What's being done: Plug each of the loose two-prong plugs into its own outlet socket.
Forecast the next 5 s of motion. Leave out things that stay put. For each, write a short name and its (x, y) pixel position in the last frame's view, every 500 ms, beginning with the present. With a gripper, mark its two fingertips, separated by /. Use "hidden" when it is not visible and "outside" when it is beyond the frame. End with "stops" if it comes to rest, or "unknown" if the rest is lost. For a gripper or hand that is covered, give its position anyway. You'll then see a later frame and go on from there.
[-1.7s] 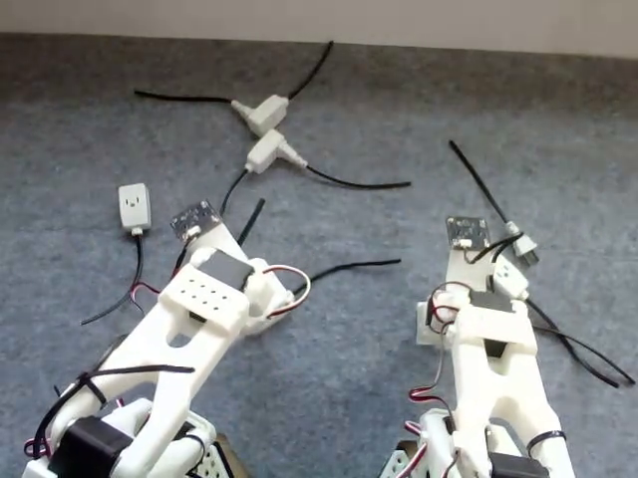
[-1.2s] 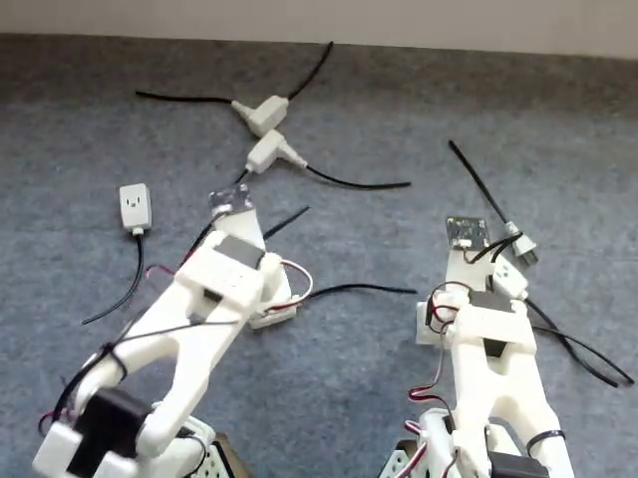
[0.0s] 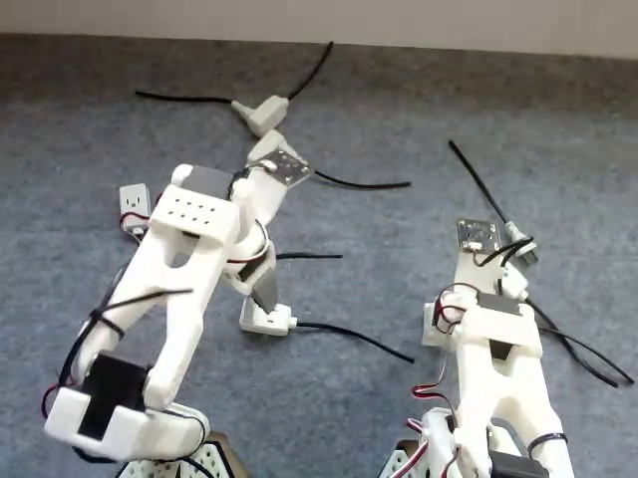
white outlet socket with black cord: (266, 319) (266, 319) (268, 315) (280, 263) (289, 207) (283, 189) (277, 171) stops
white outlet socket with black cord: (135, 208) (135, 208) (135, 208) (135, 208) (135, 208) (135, 208) (135, 208) (138, 208) (154, 205) (165, 206) (154, 226)
left gripper: (225, 282)/(269, 314) (242, 281)/(255, 337) (255, 292)/(254, 338) (267, 251)/(272, 282) (260, 195)/(282, 221) (226, 172)/(270, 196) (191, 149)/(259, 170) (107, 140)/(182, 135) (106, 170)/(178, 164) (105, 195)/(173, 190) (106, 202)/(164, 211)

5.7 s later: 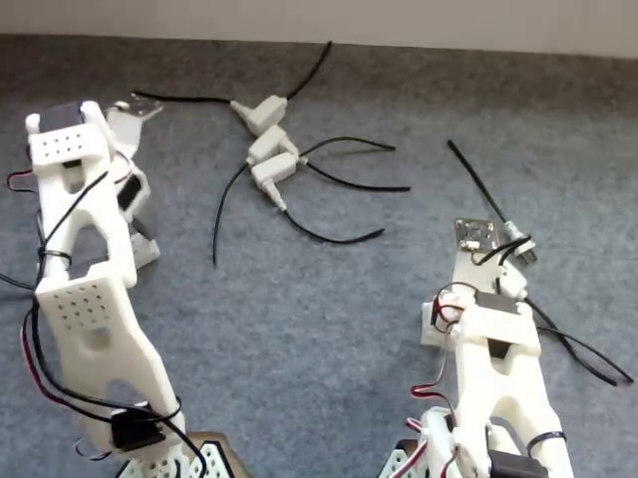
white outlet socket with black cord: (138, 254) (127, 250) (126, 254) hidden hidden (282, 305) (265, 295) (236, 279) (234, 275) (260, 285) (271, 290)
left gripper: (108, 211)/(152, 239) (116, 233)/(152, 257) (118, 238)/(145, 260) (128, 232)/(154, 253) (188, 259)/(215, 275) (248, 285)/(277, 298) (249, 286)/(279, 296) (211, 270)/(241, 277) (159, 254)/(197, 256) (159, 259)/(204, 262) (212, 276)/(256, 288)
right gripper: (453, 335)/(469, 336) (453, 335)/(469, 336) (453, 335)/(469, 336) (454, 335)/(470, 336) (459, 336)/(475, 338) (464, 337)/(480, 340) stops

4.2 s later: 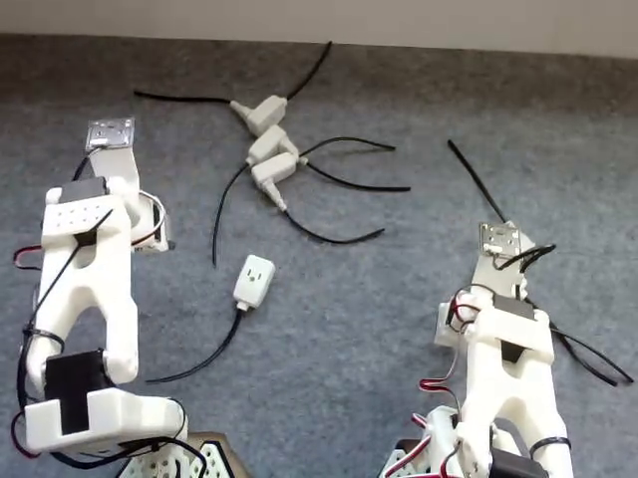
white outlet socket with black cord: (254, 282) (265, 287) (275, 293) (279, 302) (270, 302) (236, 267) (241, 267) (261, 272) (273, 277) (266, 274) (268, 291)
left gripper: (128, 249)/(173, 246) (180, 266)/(225, 273) (233, 282)/(276, 299) (261, 298)/(297, 319) (261, 302)/(287, 321) (217, 268)/(247, 277) (222, 269)/(255, 278) (246, 274)/(275, 285) (258, 277)/(285, 290) (252, 271)/(276, 288) (255, 283)/(266, 313)

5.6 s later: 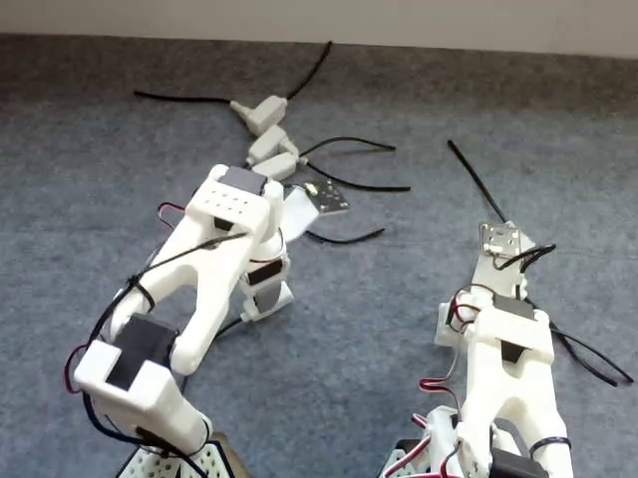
white outlet socket with black cord: (267, 301) hidden hidden (275, 303) (301, 338) (305, 314) (299, 268) (300, 256) stops
left gripper: (254, 285)/(266, 312) (273, 334)/(278, 374) (254, 297)/(262, 326) (252, 281)/(262, 304) (281, 326)/(283, 361) (290, 307)/(308, 334) (284, 267)/(307, 288) (276, 258)/(310, 284) (261, 246)/(301, 271) (245, 232)/(288, 250) (214, 215)/(259, 220)
right gripper: (466, 338)/(481, 341) (466, 338)/(481, 341) (466, 338)/(481, 341) (466, 338)/(481, 341) (466, 338)/(481, 341) (466, 338)/(481, 341) (466, 338)/(481, 341) (466, 338)/(481, 341) (474, 313)/(493, 314) (515, 273)/(546, 264) (524, 260)/(559, 242)

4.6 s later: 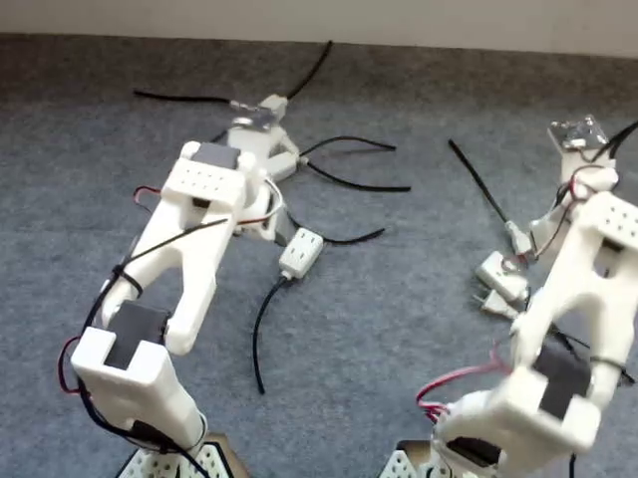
white two-prong plug with black cord: (521, 243) (521, 243) hidden (521, 235) (515, 214) hidden (457, 124) (377, 147) (308, 177) (308, 234) (279, 260)
left gripper: (242, 229)/(285, 245) (206, 212)/(252, 214) (206, 212)/(252, 214) (206, 212)/(252, 214) (207, 212)/(253, 214) (225, 216)/(273, 223) (244, 209)/(297, 219) (267, 223)/(319, 236) (284, 219)/(338, 253) (282, 210)/(336, 246) (273, 206)/(332, 235)
right gripper: (524, 265)/(558, 253) (524, 259)/(559, 239) (506, 251)/(539, 232) (513, 242)/(533, 230) (508, 222)/(528, 209) (484, 155)/(506, 144) (449, 136)/(475, 126) (367, 159)/(394, 152) (299, 188)/(323, 180) (292, 229)/(323, 225) (312, 256)/(332, 248)

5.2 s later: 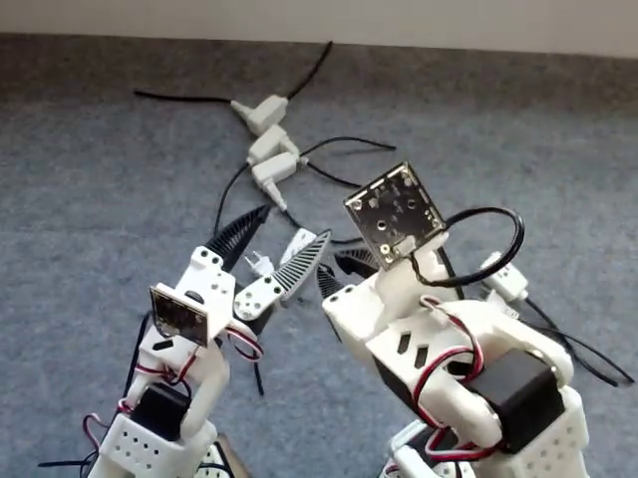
left gripper: (269, 205)/(331, 230) (186, 226)/(238, 225) (102, 247)/(145, 221) (52, 259)/(90, 218) (52, 259)/(90, 217) (53, 260)/(92, 219) (54, 260)/(93, 219) (54, 260)/(93, 219) (54, 260)/(93, 219) (70, 252)/(111, 216) (86, 245)/(130, 212)
right gripper: (321, 265)/(335, 255) (303, 271)/(321, 256) (285, 277)/(307, 258) (269, 286)/(295, 262) (265, 287)/(290, 265) (269, 278)/(288, 261) (267, 263)/(284, 248) (264, 260)/(281, 245) (261, 261)/(278, 246) (257, 240)/(274, 225) (254, 219)/(271, 204)

